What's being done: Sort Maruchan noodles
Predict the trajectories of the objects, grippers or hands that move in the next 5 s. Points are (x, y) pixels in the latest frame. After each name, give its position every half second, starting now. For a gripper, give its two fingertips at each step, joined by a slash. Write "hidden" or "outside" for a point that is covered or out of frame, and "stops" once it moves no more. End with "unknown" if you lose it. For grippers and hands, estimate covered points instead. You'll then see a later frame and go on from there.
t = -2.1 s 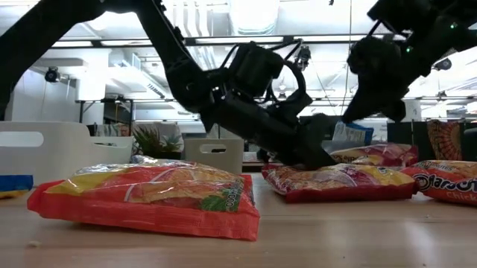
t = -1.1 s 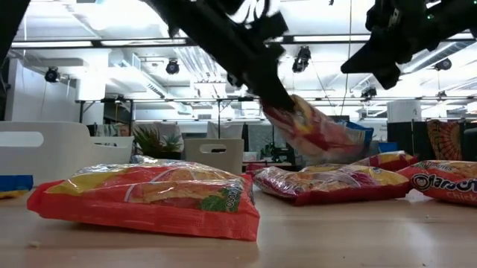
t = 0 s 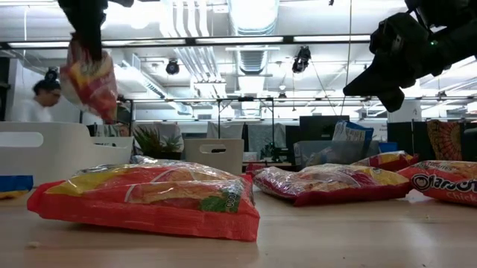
dark red Maruchan noodle packet: (89, 80) (39, 117) (31, 124) stops
blue Maruchan noodle packet: (165, 169) (165, 169) (165, 169) (165, 169) (165, 169) (165, 169) (165, 169) (166, 169) (194, 168) (231, 167) (231, 167)
robot's left gripper: (99, 60)/(99, 60) (51, 110)/(50, 110) (53, 112)/(49, 115) (142, 81)/(140, 82) (186, 106)/(185, 108) (172, 128)/(173, 130) (174, 135)/(175, 137) (174, 142)/(177, 145) (220, 161)/(222, 165) (234, 118)/(234, 121) (203, 145)/(202, 148)
robot's right gripper: (345, 89)/(345, 89) (346, 89)/(346, 89) (346, 89)/(346, 89) (348, 99)/(348, 99) (346, 132)/(346, 132) (339, 126)/(339, 127) (339, 127)/(339, 127) (339, 127)/(339, 127) (338, 127)/(338, 127) (334, 122)/(336, 127) (301, 116)/(309, 132)

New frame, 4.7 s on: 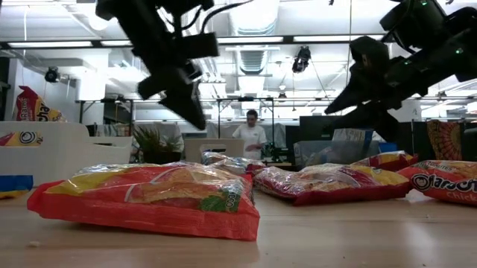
blue Maruchan noodle packet: (231, 167) (231, 167) (234, 166) (235, 164) (236, 161) (239, 157) (256, 130) (258, 103) (263, 90) (285, 113) (308, 136)
robot's left gripper: (203, 126)/(202, 128) (205, 153)/(205, 156) (212, 171)/(213, 174) (209, 175)/(210, 179) (210, 175)/(210, 179) (201, 153)/(201, 156) (216, 53)/(217, 54) (207, 37)/(208, 38) (206, 42)/(207, 42) stops
robot's right gripper: (324, 112)/(329, 124) (282, 126)/(293, 141) (264, 149)/(278, 162) (241, 155)/(254, 171) (230, 156)/(240, 168) (240, 156)/(241, 157) (258, 113)/(259, 114) (260, 84)/(260, 85) (277, 70)/(278, 71) (321, 97)/(322, 96) (306, 120)/(308, 120)

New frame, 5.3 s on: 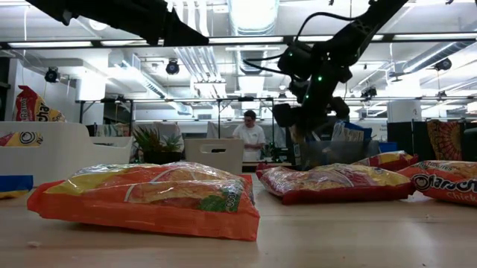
dark red Maruchan noodle packet: (335, 184) (335, 184) (335, 184) (299, 179) (267, 176) (254, 175) (252, 175) (249, 174) (244, 173) (241, 172) (238, 168)
robot's left gripper: (206, 42)/(207, 42) (206, 42)/(207, 42) (206, 42)/(207, 42) (206, 43)/(207, 43) (201, 60)/(202, 61) (202, 63)/(203, 62) (218, 93)/(226, 87) (214, 130)/(226, 130) (206, 144)/(222, 141) (204, 174)/(223, 173) (219, 179)/(227, 178)
robot's right gripper: (300, 127)/(304, 127) (293, 102)/(306, 104) (300, 83)/(309, 94) (326, 183)/(326, 183) (256, 127)/(256, 127) (280, 152)/(280, 152) (281, 156)/(282, 156) (271, 174)/(271, 174) (273, 192)/(273, 192) stops

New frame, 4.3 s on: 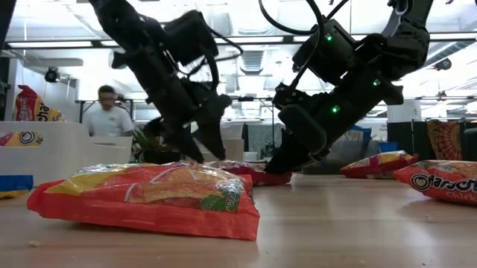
dark red Maruchan noodle packet: (31, 123) (31, 123) (31, 123) (31, 123) (31, 123) (31, 123) (21, 122) stops
dark red Maruchan noodle packet: (242, 173) (240, 170) (237, 166) (228, 122) (167, 73) (94, 84) (77, 125) (74, 136) stops
robot's left gripper: (202, 162)/(221, 159) (215, 180)/(230, 177) (223, 175)/(224, 175) (228, 106)/(228, 106) (177, 46)/(177, 46) (106, 64)/(106, 64) (78, 119)/(79, 120) (85, 114)/(89, 122) (248, 43)/(249, 45) (273, 22)/(273, 22) (271, 32)/(270, 32)
robot's right gripper: (273, 193)/(273, 193) (273, 194)/(273, 194) (270, 177)/(271, 177) (286, 87)/(286, 88) (311, 49)/(310, 49) (312, 62)/(312, 62) (313, 62)/(313, 62) (315, 66)/(315, 67) (321, 57)/(321, 58) (332, 54)/(332, 55) (336, 54)/(335, 55)

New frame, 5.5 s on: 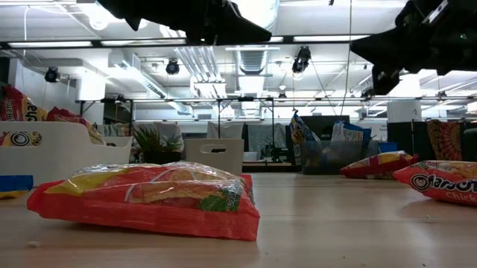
robot's left gripper: (269, 37)/(269, 37) (269, 37)/(269, 37) (269, 39)/(268, 39) (268, 41)/(268, 41) (266, 47)/(266, 47) (265, 51)/(265, 51) (259, 102)/(260, 101) (265, 104)/(265, 103) (268, 99)/(269, 98) (271, 93)/(272, 92) (272, 92)/(272, 91)
robot's right gripper: (351, 44)/(351, 45) (356, 39)/(356, 40) (362, 30)/(361, 31) (364, 43)/(364, 43) (366, 67)/(366, 68) (375, 76)/(375, 76) (371, 98)/(371, 98) (399, 118)/(400, 119) (394, 134)/(411, 139) (382, 149)/(406, 152) (383, 162)/(406, 162)

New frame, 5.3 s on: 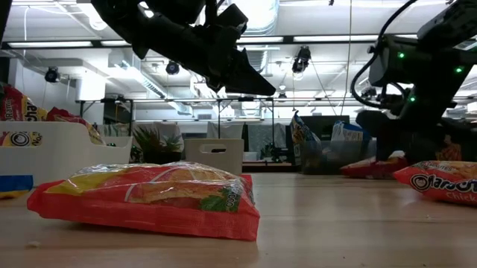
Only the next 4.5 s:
dark red Maruchan noodle packet: (379, 166) (370, 165) (369, 164) (364, 164) (350, 164) (340, 165) (334, 165) (332, 165) stops
robot's left gripper: (272, 92)/(272, 91) (272, 92)/(272, 91) (272, 92)/(272, 92) (272, 92)/(272, 92) (272, 92)/(273, 91) (266, 100)/(271, 97) (275, 123)/(285, 118) (276, 130)/(286, 127) (278, 136)/(288, 133) (278, 136)/(287, 133)
robot's right gripper: (378, 161)/(401, 161) (372, 159)/(388, 161) (378, 160)/(384, 161) (377, 160)/(379, 160) (367, 161)/(369, 162) (349, 167)/(350, 168) (340, 169)/(341, 170) (336, 175)/(337, 176) (334, 174)/(335, 174) (331, 171)/(332, 172)

